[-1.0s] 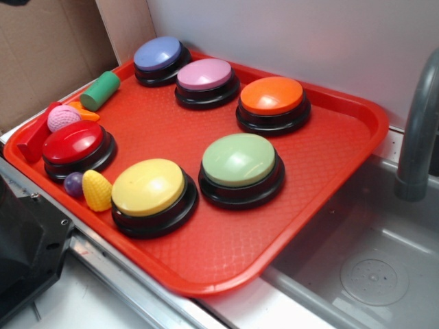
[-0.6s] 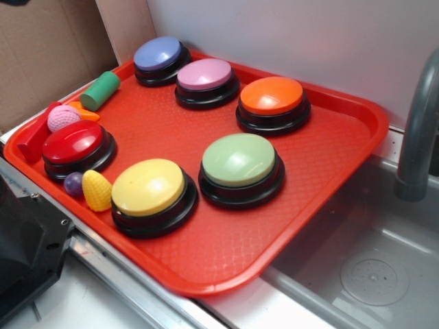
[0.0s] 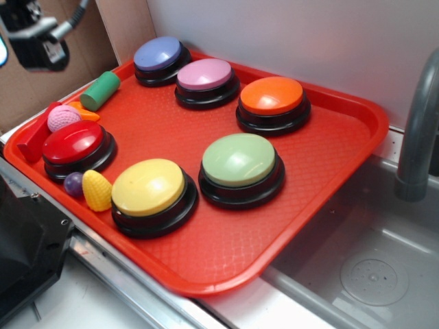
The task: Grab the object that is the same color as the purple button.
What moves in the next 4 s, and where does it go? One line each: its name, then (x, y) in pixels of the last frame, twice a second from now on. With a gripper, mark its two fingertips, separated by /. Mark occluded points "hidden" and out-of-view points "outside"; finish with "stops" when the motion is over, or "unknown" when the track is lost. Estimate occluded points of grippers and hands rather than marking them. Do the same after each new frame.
small purple ball: (75, 184) (75, 184) (75, 184) (75, 184) (75, 184) (76, 184) (76, 180) (77, 155) (84, 112)
robot's right gripper: (6, 62)/(53, 63) (20, 120)/(81, 116) (25, 148)/(87, 138) (46, 171)/(104, 161) (65, 190)/(121, 179) (71, 189)/(118, 180) (69, 188)/(100, 181) (64, 163)/(95, 156) (83, 84)/(114, 81)

